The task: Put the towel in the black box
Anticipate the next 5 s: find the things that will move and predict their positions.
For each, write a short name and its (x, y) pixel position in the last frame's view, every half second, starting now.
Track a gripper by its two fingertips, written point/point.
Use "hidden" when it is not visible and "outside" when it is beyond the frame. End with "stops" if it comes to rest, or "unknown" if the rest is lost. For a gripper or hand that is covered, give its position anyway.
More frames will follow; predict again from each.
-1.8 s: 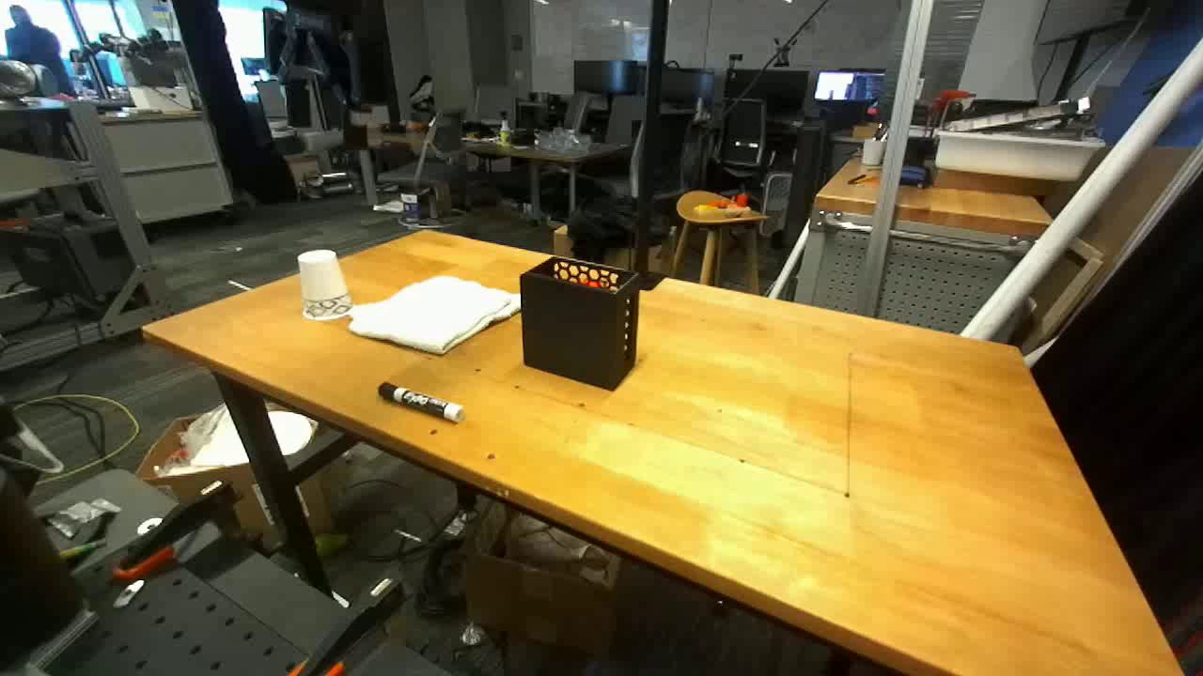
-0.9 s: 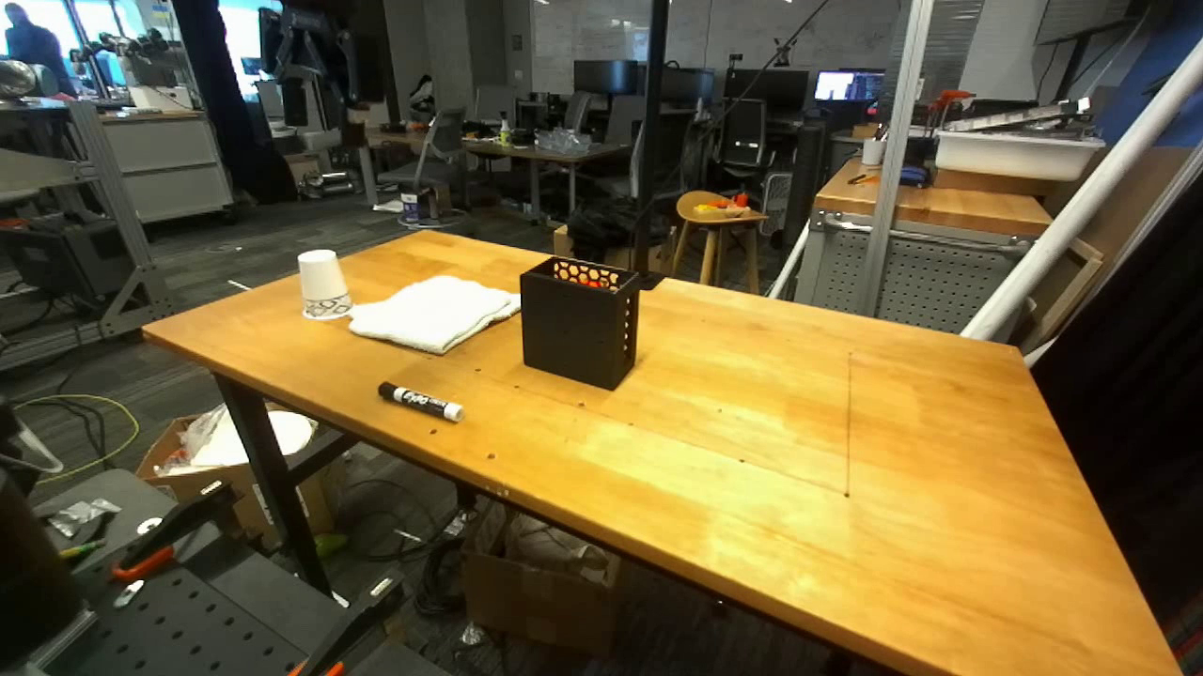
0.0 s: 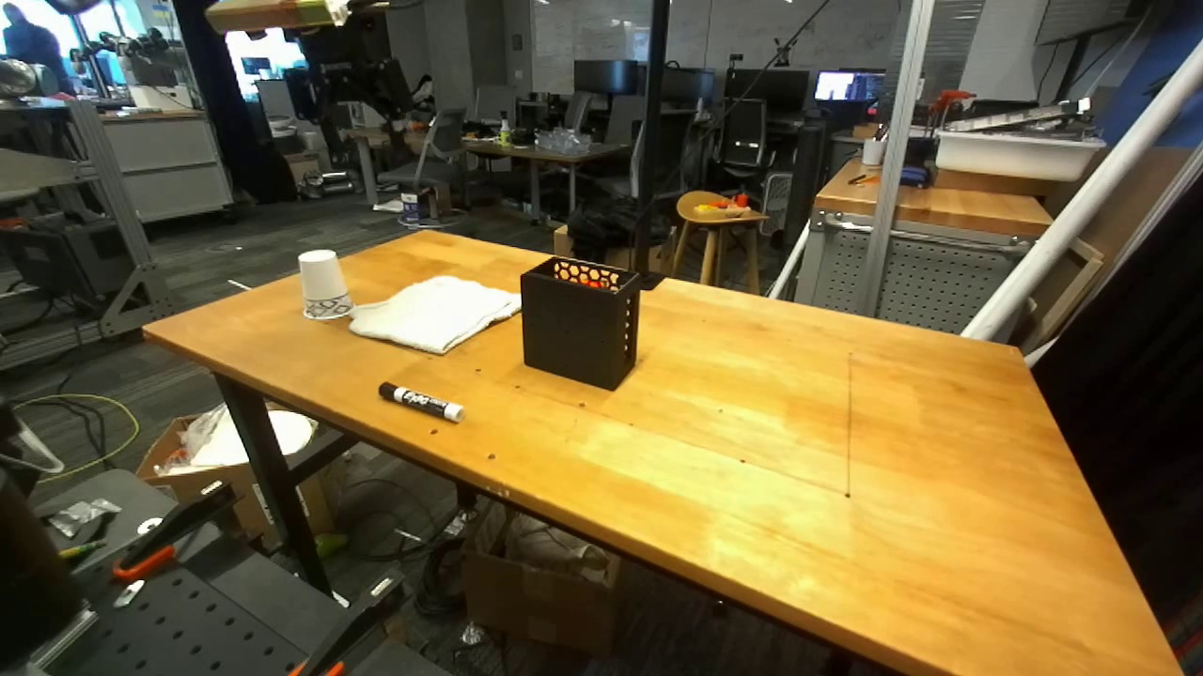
white towel: (434, 312) (434, 312) (434, 312) (433, 314) (424, 320) (405, 319) (449, 253) (528, 207) (585, 217) (593, 248) (585, 269)
gripper: (399, 150)/(341, 153) (439, 203)/(385, 210) (450, 268)/(396, 275) (476, 306)/(424, 315) (456, 327)/(414, 331) (416, 319)/(404, 318) (450, 233)/(443, 232) (534, 182)/(527, 183) (600, 197)/(592, 197) (610, 231)/(602, 231) (599, 276)/(591, 275)

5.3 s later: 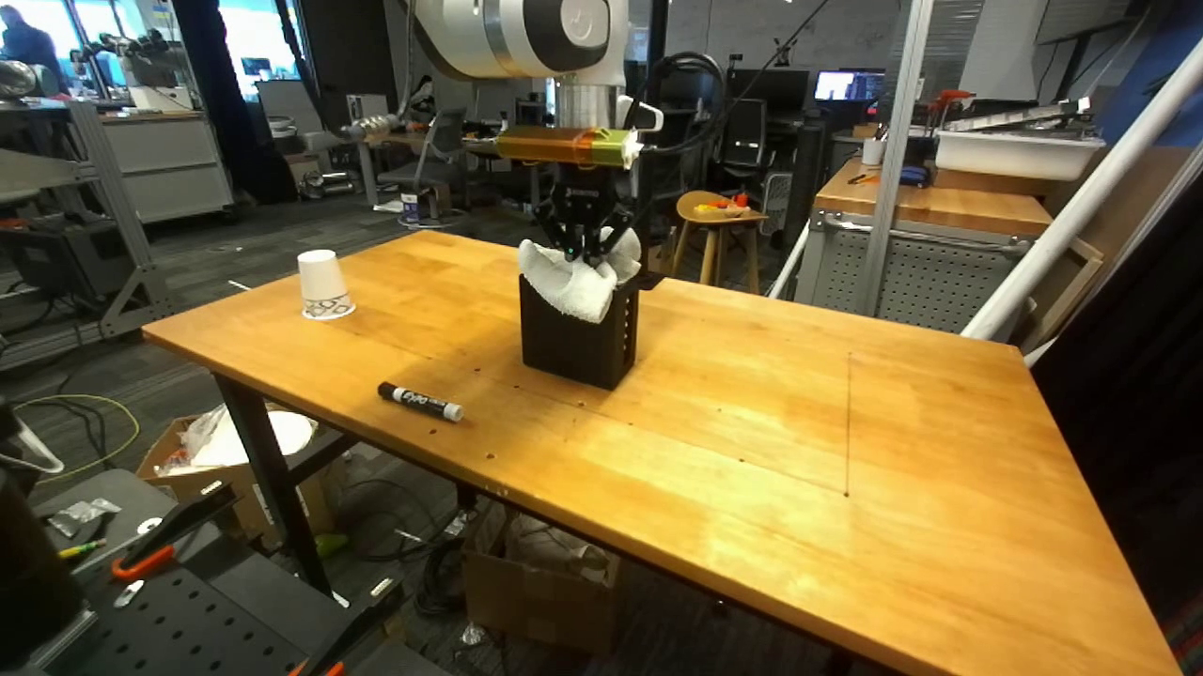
gripper: (590, 285)/(582, 284) (578, 297)/(570, 295) (566, 316)/(559, 314) (570, 313)/(561, 310) (611, 287)/(567, 277) (641, 241)/(579, 235) (632, 215)/(572, 212) (594, 212)/(542, 210) (598, 219)/(559, 217) (581, 223)/(579, 223) (591, 240)/(588, 240)

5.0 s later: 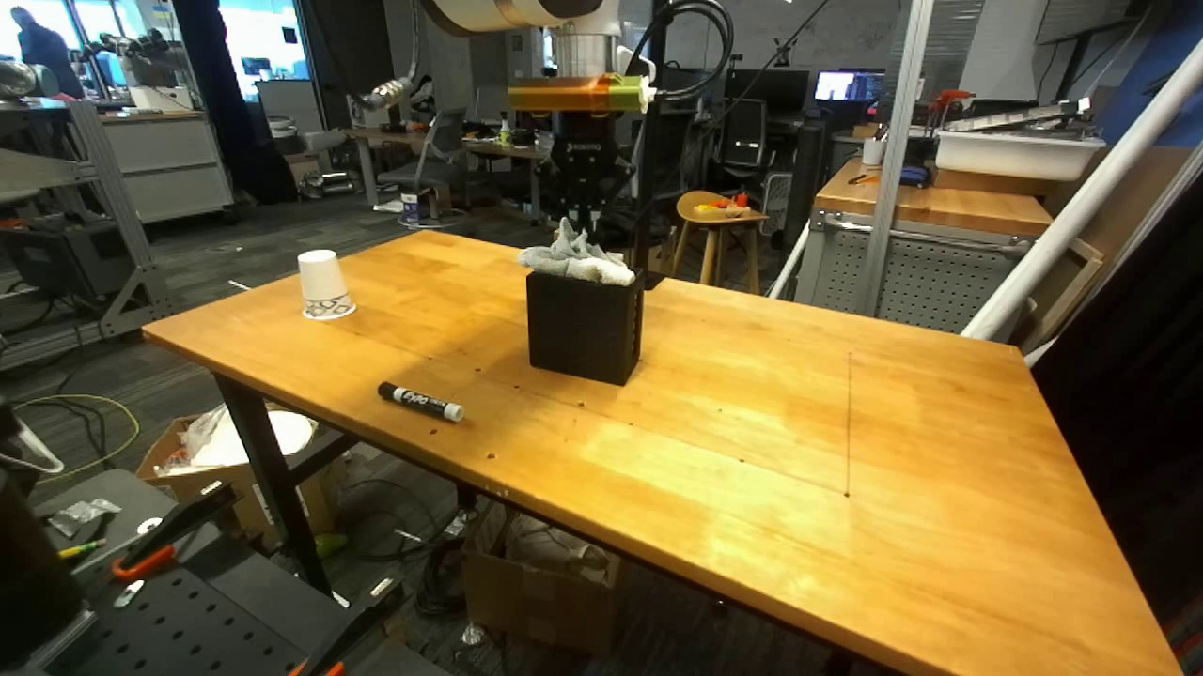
white towel: (579, 263) (575, 270) (572, 277) (566, 288) (559, 302) stops
gripper: (591, 240)/(588, 240) (582, 275)/(580, 275) (577, 278)/(575, 278) (575, 291)/(573, 291) (563, 324)/(561, 324) (562, 331)/(560, 330) (585, 306)/(571, 303) (614, 247)/(563, 243) (570, 221)/(506, 217) (543, 233)/(480, 229) (553, 236)/(489, 234)

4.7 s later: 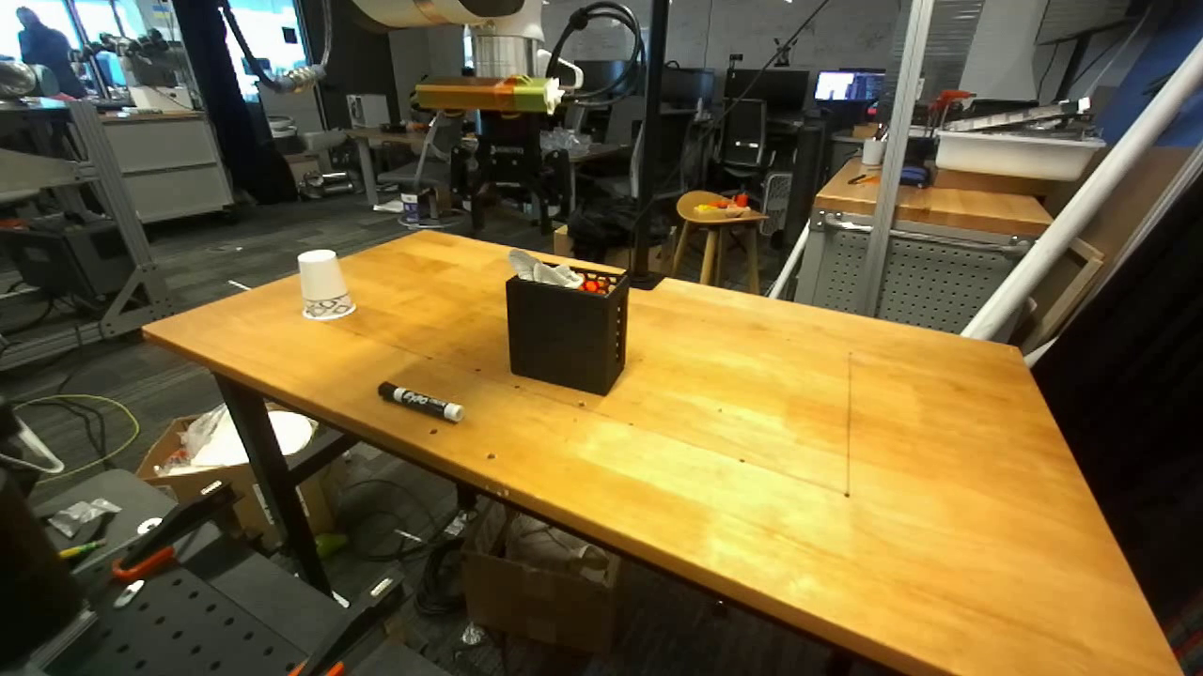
gripper: (547, 236)/(484, 232) (554, 238)/(490, 237) (555, 251)/(491, 249) (556, 261)/(498, 258) (544, 277)/(519, 276) (539, 277)/(529, 277) (541, 277)/(530, 276) (543, 272)/(532, 272) (542, 271)/(532, 271) (537, 270)/(527, 270) (551, 260)/(515, 260)

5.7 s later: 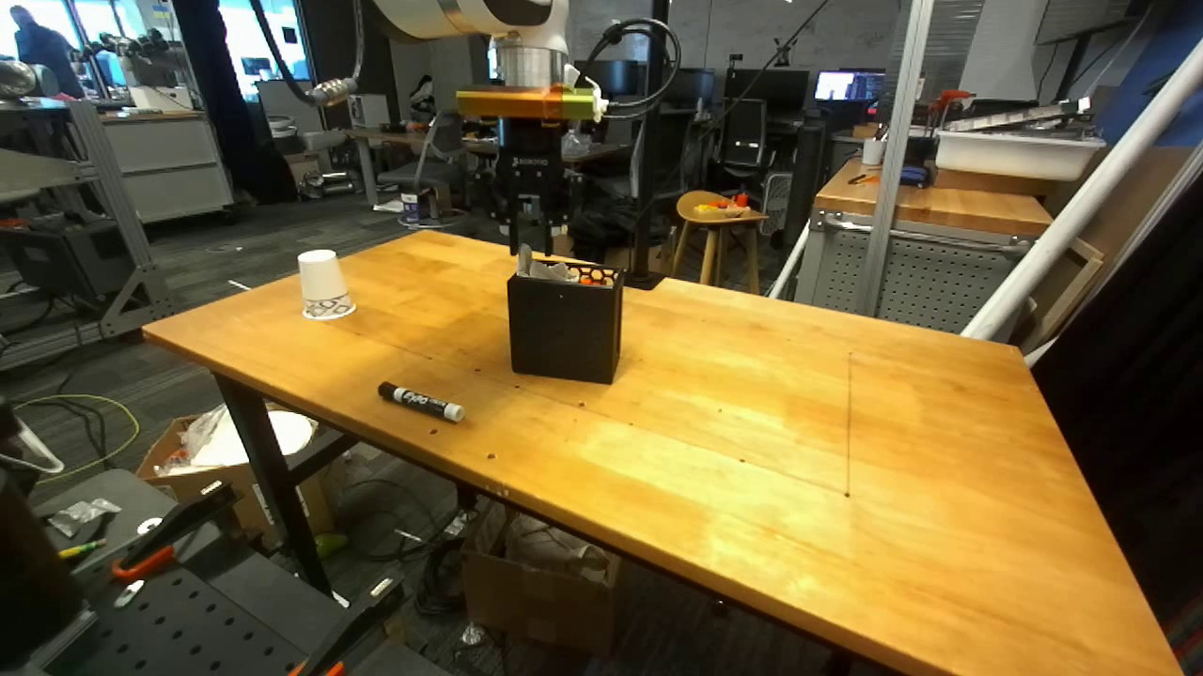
gripper: (551, 257)/(518, 256) (536, 260)/(533, 260) (541, 271)/(538, 270) (548, 299)/(545, 299) (545, 322)/(542, 321) (545, 331)/(542, 330) (563, 317)/(558, 314) (587, 287)/(555, 276) stops

